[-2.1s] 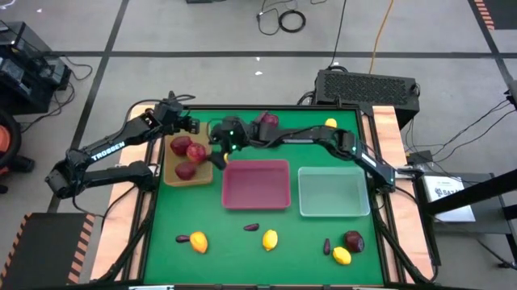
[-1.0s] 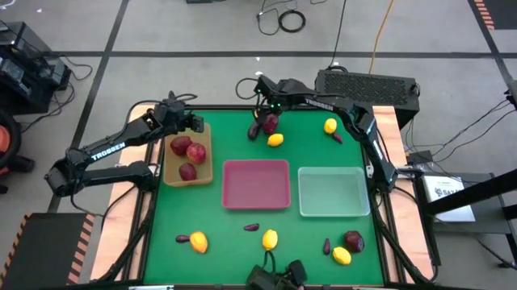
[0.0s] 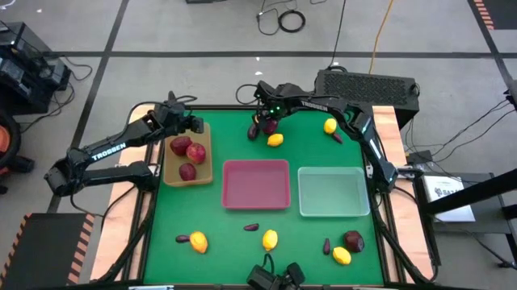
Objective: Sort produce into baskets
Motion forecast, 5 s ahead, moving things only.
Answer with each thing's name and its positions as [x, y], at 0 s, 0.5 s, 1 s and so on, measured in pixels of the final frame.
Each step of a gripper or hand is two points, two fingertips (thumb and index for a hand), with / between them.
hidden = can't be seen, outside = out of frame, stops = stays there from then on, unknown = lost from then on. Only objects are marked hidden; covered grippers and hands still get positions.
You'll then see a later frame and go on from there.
dark red apple: [269, 125] [263, 122] [256, 125] [259, 126] [257, 127] [253, 128] [244, 130] [222, 135] [198, 158] [196, 166] [200, 169]
long purple eggplant: [257, 125] [254, 125] [243, 117] [242, 113] [242, 113] [242, 113] [242, 113] hidden [242, 113] stops
robot's left gripper: [192, 118]/[200, 119] [192, 118]/[200, 119] [191, 117]/[199, 118] [191, 117]/[199, 118] [191, 119]/[199, 120] [192, 122]/[200, 123] [186, 126]/[195, 127] [176, 122]/[184, 123] stops
robot's right gripper: [264, 126]/[277, 121] [258, 121]/[270, 114] [244, 128]/[253, 120] [250, 120]/[261, 111] [253, 129]/[263, 116] [253, 139]/[262, 126] [249, 133]/[256, 122] [218, 146]/[225, 133] [191, 164]/[193, 149] [189, 176]/[190, 160] [189, 176]/[192, 158]

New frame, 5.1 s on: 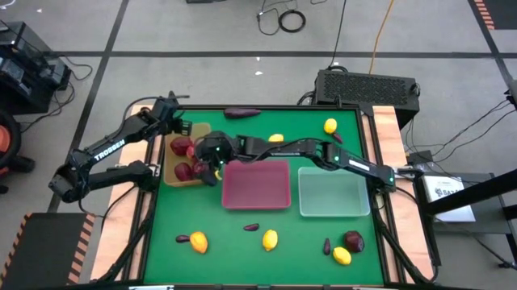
dark maroon apple: [353, 241] [353, 241] [353, 241] [353, 241] [353, 241] hidden hidden hidden [346, 237] [324, 215] [287, 180]
robot's left gripper: [174, 123]/[181, 124] [180, 125]/[186, 126] [205, 113]/[210, 115] [227, 118]/[231, 121] [248, 128]/[251, 130] [260, 139]/[263, 141] [266, 142]/[270, 145] [267, 143]/[270, 146] [267, 144]/[271, 147] [264, 141]/[267, 144] [225, 111]/[230, 114]
robot's right gripper: [190, 174]/[193, 156] [226, 161]/[232, 145] [269, 185]/[277, 166] [304, 207]/[317, 189] [346, 227]/[366, 218] [352, 239]/[372, 231] [344, 241]/[363, 235] [343, 242]/[361, 236] [346, 241]/[360, 236] [327, 229]/[339, 223] [285, 185]/[291, 180]

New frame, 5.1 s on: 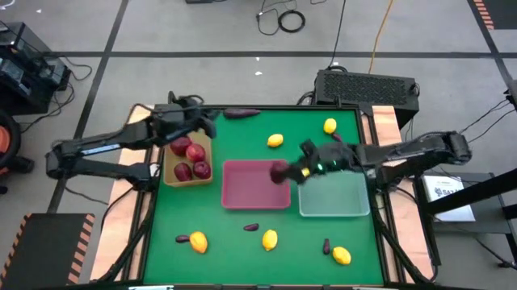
dark maroon apple: [279, 172] [237, 141] [204, 129] [198, 134] [199, 138] stops
robot's left gripper: [215, 107]/[220, 110] [194, 113]/[200, 116] [180, 109]/[186, 112] [180, 110]/[186, 113] [179, 109]/[186, 112] [179, 110]/[185, 113] [188, 121]/[193, 124] [214, 127]/[217, 132] [239, 139]/[242, 144] [237, 99]/[240, 104] [236, 105]/[238, 114]
robot's right gripper: [276, 172]/[281, 168] [231, 140]/[236, 136] [195, 128]/[201, 123] [194, 131]/[199, 123] [195, 130]/[201, 122] [204, 141]/[208, 141] [238, 136]/[247, 127] [279, 134]/[292, 118] [306, 146]/[316, 126] [313, 167]/[323, 152] [308, 177]/[319, 164]

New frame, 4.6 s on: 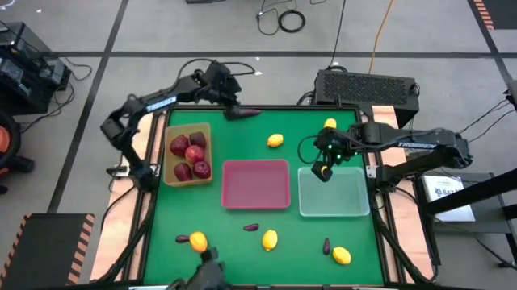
long purple eggplant: [242, 113] [242, 113] [240, 114] [247, 117] [253, 120] [256, 136] [256, 161] [256, 186] [256, 191] stops
hand on the left: [210, 275]/[201, 263] [212, 267]/[204, 254] [210, 265]/[201, 252] outside outside outside outside outside outside outside outside
robot's left gripper: [238, 99]/[241, 104] [236, 105]/[238, 115] [232, 110]/[234, 120] [231, 115]/[232, 122] [239, 118]/[242, 126] [254, 143]/[256, 151] [249, 177]/[250, 187] [246, 178]/[246, 192] [248, 185]/[245, 200] [256, 206]/[250, 222] [262, 222]/[260, 241]
robot's right gripper: [312, 170]/[322, 156] [307, 177]/[318, 165] [306, 177]/[317, 165] [307, 174]/[317, 160] [310, 172]/[317, 156] [317, 173]/[321, 155] [310, 172]/[313, 153] [307, 170]/[316, 155] [305, 184]/[317, 175] [305, 189]/[316, 177] [315, 206]/[320, 187]

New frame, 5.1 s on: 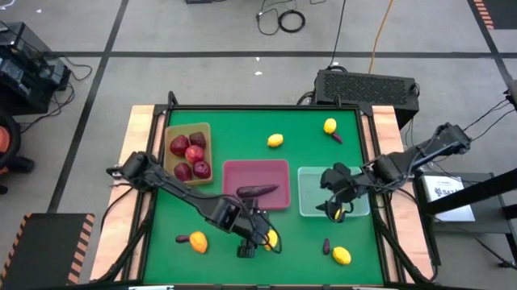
robot's left gripper: [261, 224]/[260, 242] [258, 221]/[257, 237] [255, 222]/[255, 237] [254, 228]/[254, 234] [265, 202]/[266, 207] [261, 167]/[262, 173] [254, 166]/[256, 177] [217, 188]/[218, 200] [193, 231]/[194, 243] [180, 230]/[181, 242] [184, 233]/[185, 245]
robot's right gripper: [317, 208]/[321, 189] [315, 207]/[321, 189] [312, 208]/[319, 191] [311, 209]/[318, 192] [312, 209]/[318, 191] [313, 211]/[319, 192] [313, 211]/[319, 193] [310, 205]/[316, 186] [308, 204]/[314, 184] [304, 204]/[310, 184] [301, 211]/[307, 192]

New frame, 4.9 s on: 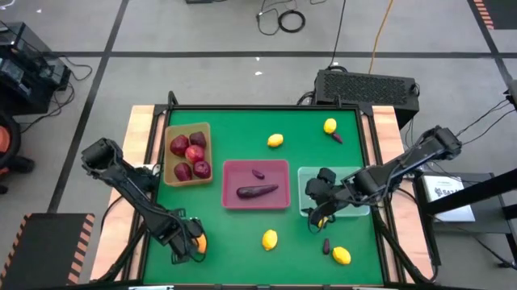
robot's left gripper: [185, 235]/[186, 246] [183, 231]/[184, 242] [189, 236]/[189, 239] [197, 209]/[198, 212] [259, 173]/[260, 176] [259, 163]/[262, 168] [260, 162]/[264, 169] [264, 157]/[269, 164] [270, 161]/[273, 169] stops
robot's right gripper: [302, 210]/[307, 190] [301, 211]/[307, 191] [301, 210]/[307, 191] [301, 211]/[307, 191] [302, 212]/[308, 193] [302, 214]/[310, 197] [318, 222]/[332, 211] [322, 233]/[340, 228] [314, 240]/[332, 239] [317, 245]/[336, 241] [316, 245]/[331, 241]

